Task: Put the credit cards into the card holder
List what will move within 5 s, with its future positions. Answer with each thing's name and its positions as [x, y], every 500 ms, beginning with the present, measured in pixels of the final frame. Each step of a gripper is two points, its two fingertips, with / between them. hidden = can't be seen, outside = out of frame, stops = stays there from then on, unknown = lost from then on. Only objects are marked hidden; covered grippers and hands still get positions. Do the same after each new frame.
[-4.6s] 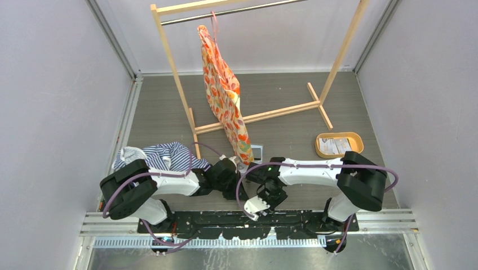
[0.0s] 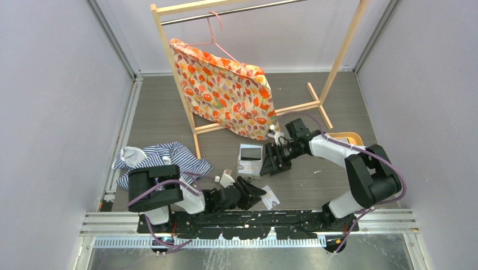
robot's left gripper: [260, 197]/[264, 191] [262, 197]/[266, 191] [247, 197]/[254, 192] [218, 190]/[229, 185] [213, 193]/[225, 189] [226, 195]/[237, 190] [249, 195]/[259, 186] [252, 197]/[261, 187] [252, 194]/[261, 185] [254, 194]/[262, 184] [257, 196]/[265, 185]
robot's right gripper: [261, 174]/[270, 174] [277, 173]/[278, 172] [286, 202]/[286, 202] [279, 206]/[279, 206] [275, 201]/[275, 201] [273, 193]/[272, 189] [264, 183]/[267, 180] [260, 180]/[265, 179] [258, 181]/[262, 181] stops

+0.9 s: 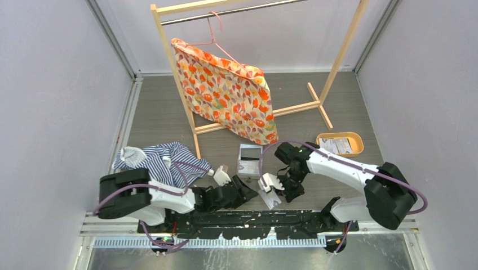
robot's left gripper: [250, 197]/[256, 192] [220, 191]/[231, 185] [212, 193]/[224, 188] [224, 195]/[236, 190] [248, 194]/[257, 186] [252, 197]/[261, 187] [252, 194]/[261, 185] [254, 194]/[262, 184] [257, 196]/[265, 185] [252, 193]/[260, 184] [258, 196]/[265, 186]
robot's right gripper: [287, 201]/[287, 201] [279, 205]/[279, 205] [276, 202]/[276, 202] [274, 195]/[273, 193] [265, 184]/[267, 181] [260, 180]/[265, 179] [258, 180]/[262, 180] [258, 182]/[263, 183] stops

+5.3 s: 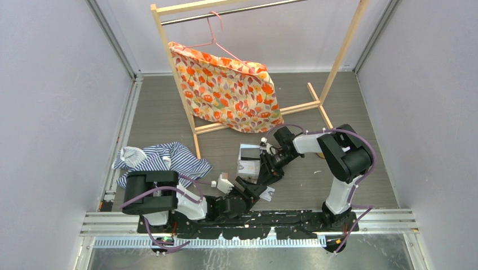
robot's left gripper: [259, 195]/[265, 185] [254, 193]/[260, 182] [254, 192]/[260, 182] [256, 192]/[262, 181] [258, 192]/[263, 181] [261, 193]/[267, 183] [261, 190]/[266, 181] [258, 189]/[264, 180] [249, 194]/[259, 186] [240, 203]/[251, 194] [241, 205]/[253, 196]

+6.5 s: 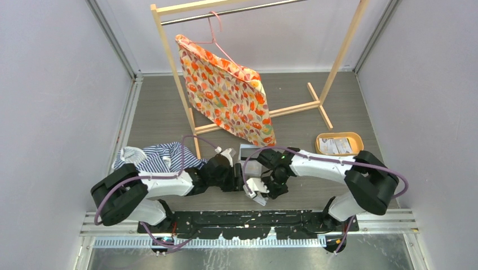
white credit card: [258, 196] [256, 196] [255, 196] [253, 195] [251, 195] [250, 195] [248, 194] [247, 194] [245, 194] stops
robot's left gripper: [241, 188]/[250, 188] [248, 188]/[255, 186] [247, 188]/[255, 186] [246, 189]/[253, 185] [236, 190]/[245, 187] [228, 193]/[240, 189] stops
robot's right gripper: [273, 198]/[273, 197] [269, 196]/[269, 196] [268, 196]/[268, 195] [265, 194]/[265, 194] [256, 189]/[256, 189] [251, 187]/[251, 187] [251, 187]/[251, 186] [255, 186]/[255, 185] [257, 192]/[256, 190] [256, 192]/[255, 190] [262, 188]/[262, 186]

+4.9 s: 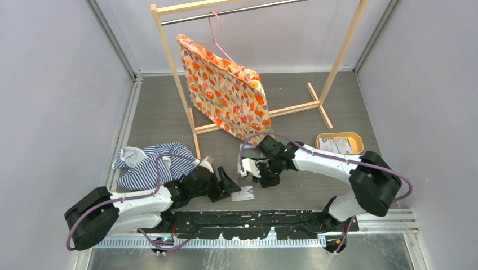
robot's right gripper: [263, 188]/[262, 186] [253, 189]/[257, 183] [244, 181]/[255, 186] [242, 182]/[253, 187] [242, 188]/[252, 192] [242, 188]/[253, 192] [243, 188]/[253, 193] [243, 188]/[253, 193] [242, 189]/[252, 193] stops

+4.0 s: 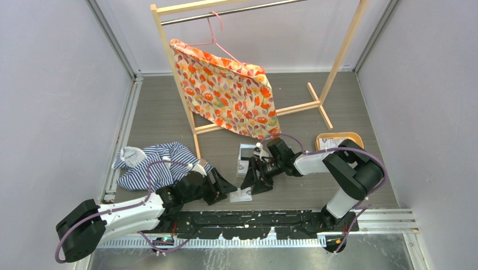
white credit card: [240, 195] [241, 194] [242, 194] [243, 194] [243, 194] [245, 193] [248, 192] [249, 192] stops
robot's left gripper: [226, 197]/[236, 189] [232, 194]/[241, 187] [233, 193]/[242, 185] [225, 198]/[235, 190] [233, 192]/[242, 184] [233, 192]/[243, 184] [238, 187]/[247, 179] [239, 187]/[248, 179] [241, 186]/[250, 179] stops

